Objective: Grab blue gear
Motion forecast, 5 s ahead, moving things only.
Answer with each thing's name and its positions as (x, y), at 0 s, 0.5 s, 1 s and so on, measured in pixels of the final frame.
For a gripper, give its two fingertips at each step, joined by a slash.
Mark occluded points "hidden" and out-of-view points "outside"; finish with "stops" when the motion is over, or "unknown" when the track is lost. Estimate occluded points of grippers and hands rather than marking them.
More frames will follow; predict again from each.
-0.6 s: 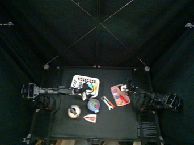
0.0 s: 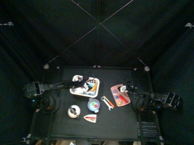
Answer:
left gripper: (89, 91)/(90, 88) (90, 90)/(91, 87) (90, 88)/(92, 87) (91, 87)/(93, 86) (90, 87)/(93, 86) stops
right gripper: (119, 91)/(119, 87) (119, 92)/(118, 88) (118, 93)/(117, 89) (117, 93)/(116, 90) (116, 94)/(115, 90) (116, 94)/(115, 90) (116, 94)/(115, 90) (116, 94)/(115, 90) (116, 94)/(115, 91) stops

